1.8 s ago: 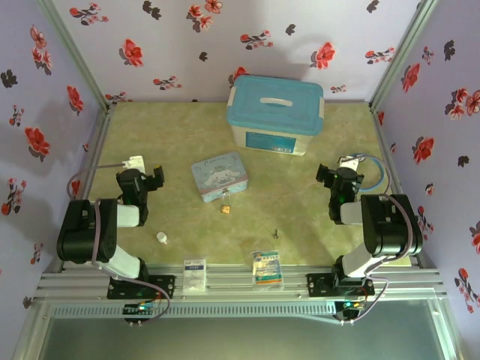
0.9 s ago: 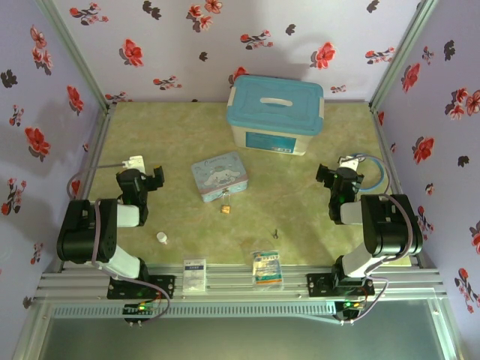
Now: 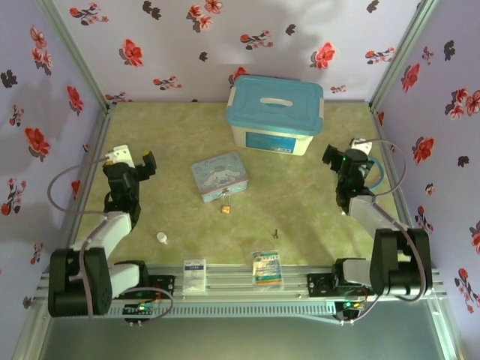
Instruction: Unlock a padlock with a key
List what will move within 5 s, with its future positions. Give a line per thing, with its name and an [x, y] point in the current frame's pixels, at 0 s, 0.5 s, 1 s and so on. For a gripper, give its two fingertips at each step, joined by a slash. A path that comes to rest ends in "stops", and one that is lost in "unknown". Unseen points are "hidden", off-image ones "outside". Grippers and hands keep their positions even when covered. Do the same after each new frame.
robot's left gripper: [116, 157]/[143, 150] [150, 165]/[174, 158] [203, 189]/[225, 189] [219, 196]/[240, 196] stops
robot's right gripper: [334, 149]/[360, 158] [296, 177]/[320, 182] [276, 221]/[293, 222] [274, 232]/[283, 233] [273, 237]/[279, 238] [275, 237]/[280, 237] [280, 232]/[292, 230] [280, 224]/[292, 225] [279, 224]/[289, 225] [281, 226]/[287, 227] [282, 227]/[288, 228]

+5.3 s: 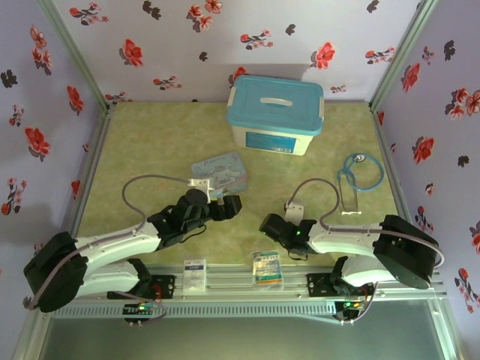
robot's left gripper: [219, 198]/[240, 196] [220, 198]/[241, 196] [221, 199]/[242, 197] [233, 199]/[252, 196] [242, 197]/[254, 188] [238, 201]/[237, 182] [243, 199]/[235, 181] [238, 198]/[233, 188] [236, 197]/[234, 192] stops
robot's right gripper: [283, 228]/[288, 228] [285, 230]/[288, 231] [290, 232]/[290, 232] [297, 233]/[297, 233] [285, 223]/[285, 223] [260, 198]/[260, 198] [233, 197]/[233, 197] [235, 201]/[235, 201] [238, 203]/[238, 203] [241, 207]/[241, 207] [242, 198]/[255, 200]

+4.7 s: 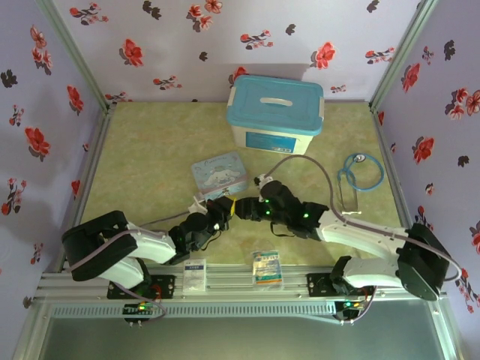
robot's left gripper: [235, 197]/[235, 197] [233, 192]/[233, 192] [225, 180]/[225, 180] [226, 180]/[226, 180] [225, 179]/[225, 179] [226, 181]/[226, 181] [227, 181]/[227, 181] [227, 181]/[227, 181] [226, 182]/[226, 182] [222, 185]/[226, 179] [220, 187]/[224, 181]
robot's right gripper: [238, 205]/[251, 203] [233, 192]/[241, 195] [233, 186]/[236, 189] [230, 185]/[231, 187] [230, 186]/[230, 187] [231, 187]/[231, 188] [230, 188]/[231, 188] stops

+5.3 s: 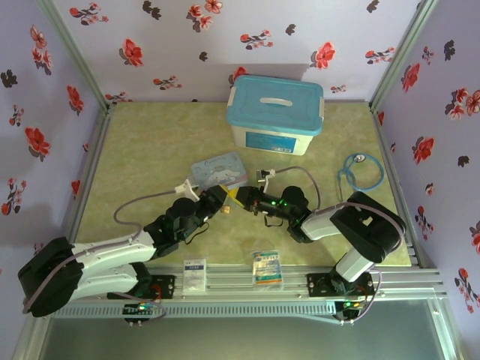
small metal key: [228, 191] [229, 187] [228, 186] [229, 186] [230, 185] [230, 186] [233, 190] [239, 198] [249, 205] [257, 212] [257, 214]
robot's left gripper: [224, 188]/[226, 185] [227, 182]/[227, 182] [227, 178]/[227, 178] [228, 177]/[228, 177] [230, 179]/[230, 179] [231, 180]/[231, 180] [230, 181]/[231, 179] [216, 185]/[227, 177] [222, 203]/[238, 200] [223, 201]/[236, 199] [226, 205]/[235, 204]
robot's right gripper: [229, 193]/[229, 193] [229, 191]/[231, 196] [227, 190]/[228, 192] [228, 190]/[229, 191] [232, 186]/[232, 186] [233, 188]/[233, 188] [234, 190]/[234, 190] [242, 199]/[242, 199] [258, 207]/[258, 207] [261, 216]/[261, 216] [260, 214]/[260, 214]

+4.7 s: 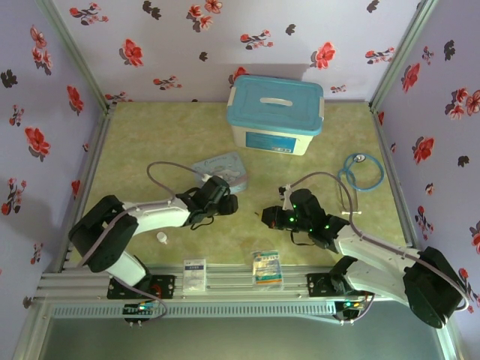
small metal key: [258, 214] [256, 213] [249, 215] [240, 218] [235, 214] [232, 210] [228, 203] [231, 204] [229, 202] [227, 201] [227, 199]
robot's left gripper: [223, 201]/[235, 200] [228, 205]/[234, 205] [230, 205]/[232, 204] [224, 203]/[225, 202] [219, 204]/[221, 202] [223, 197]/[223, 196] stops
robot's right gripper: [261, 215]/[261, 215] [259, 214]/[259, 214] [258, 214]/[258, 214] [244, 218]/[244, 218] [237, 216]/[237, 216] [234, 212]/[234, 212] [230, 205]/[230, 205] [232, 204]/[232, 204] [233, 205]/[233, 205] [231, 204]/[231, 204] [231, 200]/[231, 200]

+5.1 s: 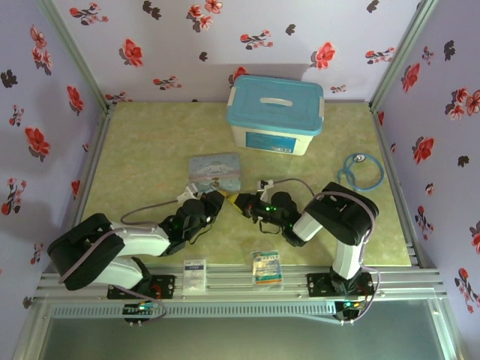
small metal key: [227, 198] [228, 197] [229, 199] [231, 202] [233, 203] [233, 203] [234, 203] [235, 203] [236, 205] hidden hidden
brass padlock: [221, 191] [222, 192] [223, 194] [224, 196] stops
robot's left gripper: [224, 193]/[224, 192] [226, 194]/[227, 193] [226, 196]/[226, 194] [228, 199]/[229, 198] [229, 200]/[230, 199] [230, 201]/[230, 200] stops
robot's right gripper: [231, 199]/[231, 199] [232, 199]/[232, 199] [231, 200]/[231, 200] [234, 203]/[234, 203] [236, 205]/[236, 205] [236, 205]/[236, 205] [236, 204]/[236, 204] [237, 203]/[239, 208] [242, 206]/[249, 209] [237, 218]/[245, 212] [237, 215]/[241, 210]

